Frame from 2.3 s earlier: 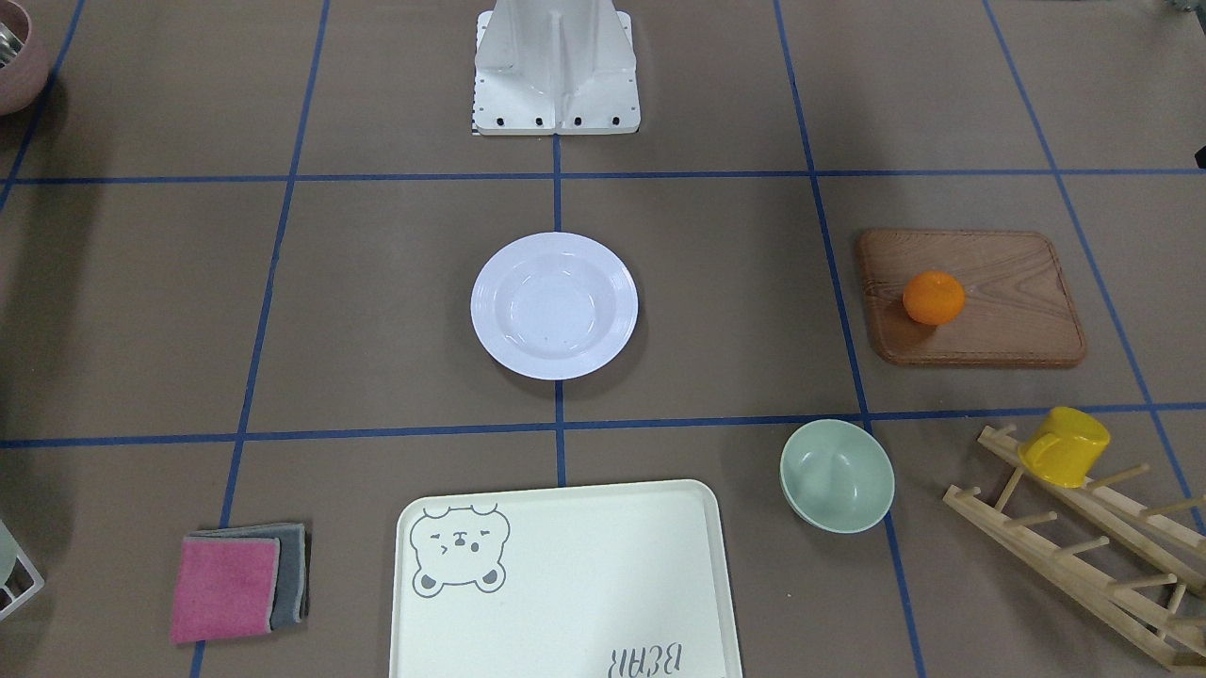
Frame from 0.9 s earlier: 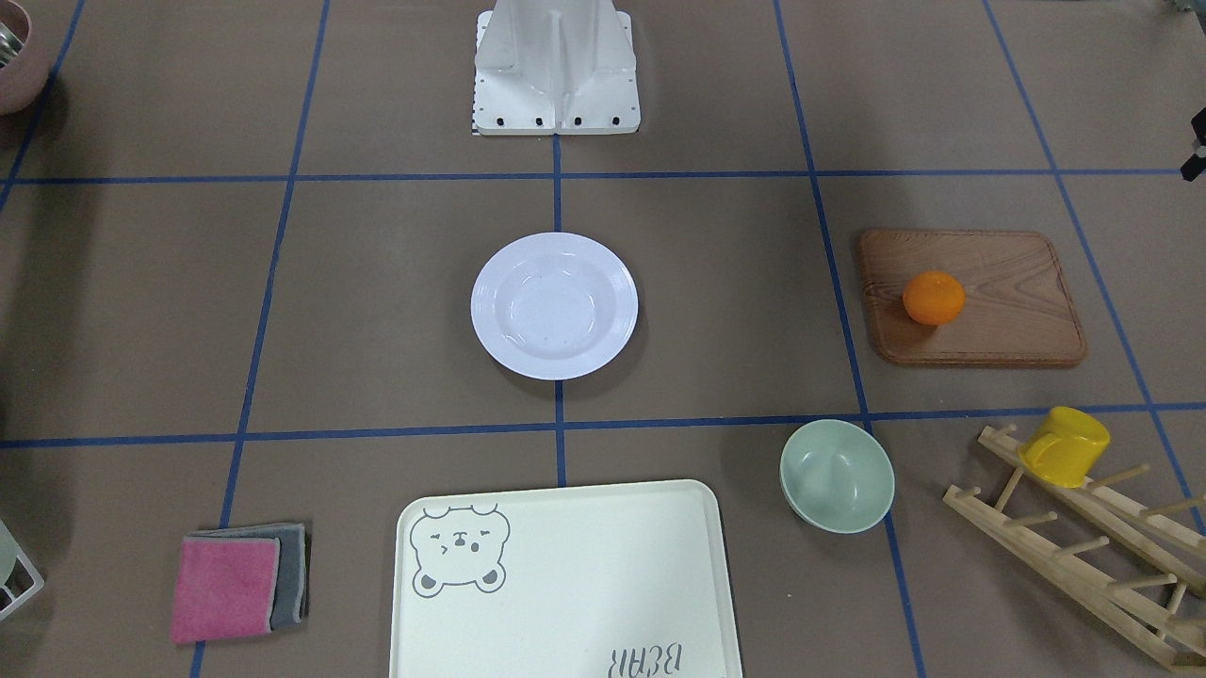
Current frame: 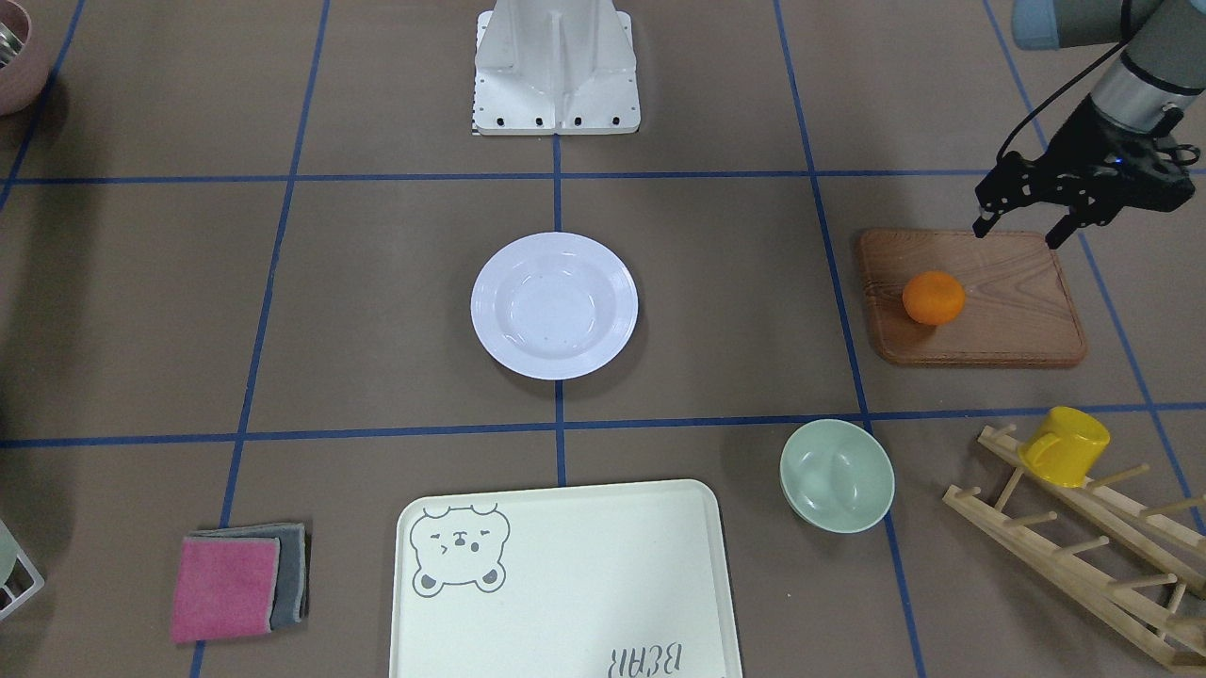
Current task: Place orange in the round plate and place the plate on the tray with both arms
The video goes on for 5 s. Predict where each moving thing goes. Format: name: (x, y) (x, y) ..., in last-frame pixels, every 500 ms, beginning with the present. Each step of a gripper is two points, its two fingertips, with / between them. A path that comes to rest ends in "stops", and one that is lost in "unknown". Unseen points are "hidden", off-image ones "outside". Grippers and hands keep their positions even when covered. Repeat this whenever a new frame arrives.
orange: (933, 298) (933, 298) (933, 298) (932, 298) (930, 298) (928, 298) (894, 296) (837, 294) (691, 287) (593, 284) (556, 285)
robot's left gripper: (1047, 247)/(979, 236) (975, 272)/(909, 266) (973, 295)/(906, 292) (963, 296)/(898, 293) (967, 299)/(902, 297) (959, 304)/(895, 301) (934, 308)/(881, 302) (865, 306)/(809, 298) (713, 291)/(656, 289) (606, 299)/(551, 302) (583, 286)/(523, 290)

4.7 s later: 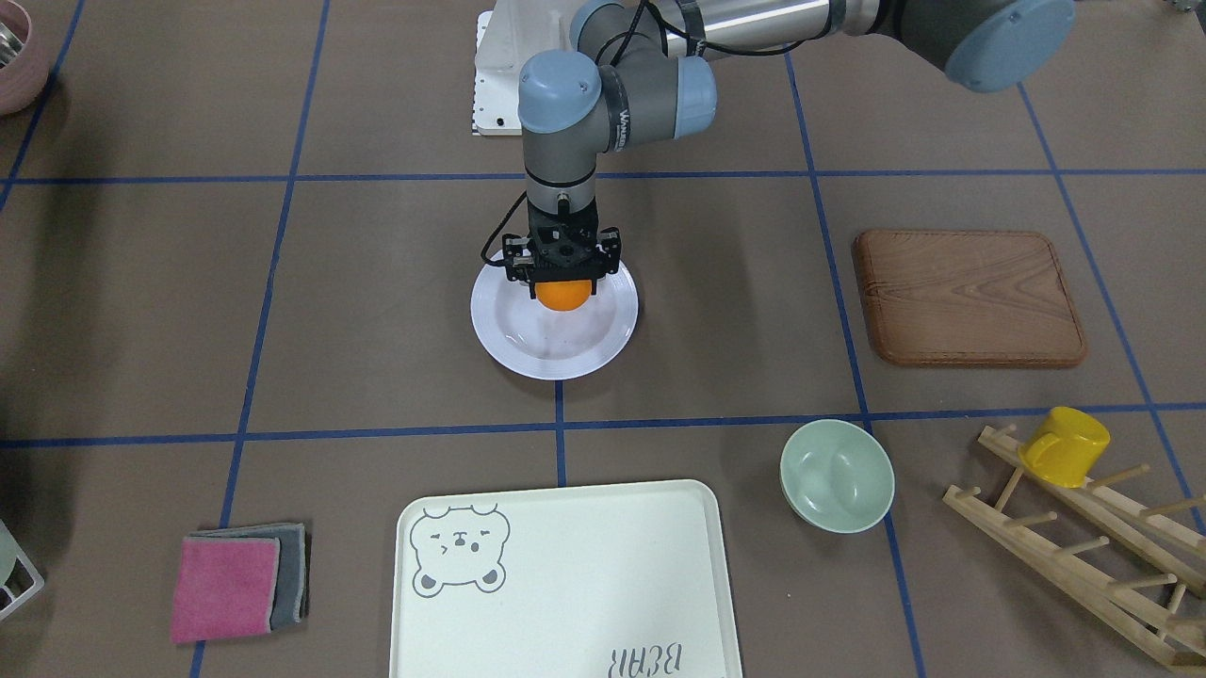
orange: (562, 284) (552, 286) (543, 279) (548, 280) (548, 279) (548, 279) (548, 279) (549, 279) (552, 284) (568, 316) (594, 360)
white round plate: (554, 305) (554, 305) (554, 305) (554, 305) (554, 305) (554, 305) (554, 305) (555, 306) (558, 309) (562, 320) (571, 333)
robot's left gripper: (589, 294)/(535, 298) (582, 284)/(518, 288) (689, 278)/(617, 274) (997, 304)/(908, 287) outside outside outside stops
robot's right gripper: outside outside (36, 269)/outside (201, 275)/(160, 282) (356, 250)/(328, 254) (457, 227)/(436, 229) (494, 244)/(473, 243) (509, 261)/(488, 258) (508, 272)/(502, 270) (518, 275)/(514, 274) (520, 280)/(519, 280)

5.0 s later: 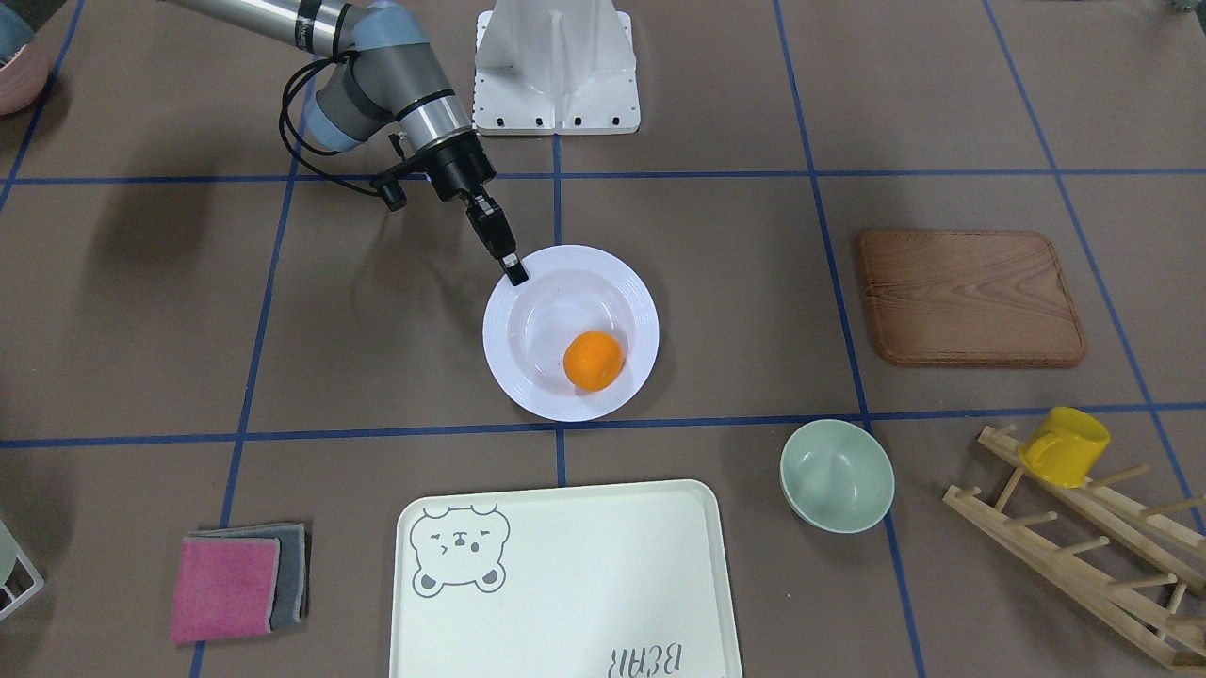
orange: (594, 360) (557, 396) (553, 471) (555, 552) (556, 633) (548, 624) (543, 617) (541, 613) stops
white round plate: (571, 333) (553, 363) (553, 434) (556, 512) (560, 589) stops
robot's right gripper: (520, 280)/(519, 280) (502, 299)/(502, 299) (495, 390)/(495, 390) (523, 488)/(523, 488) (527, 513)/(525, 509) (529, 451)/(488, 438) (390, 456)/(318, 445) (119, 421)/(18, 430) outside outside outside

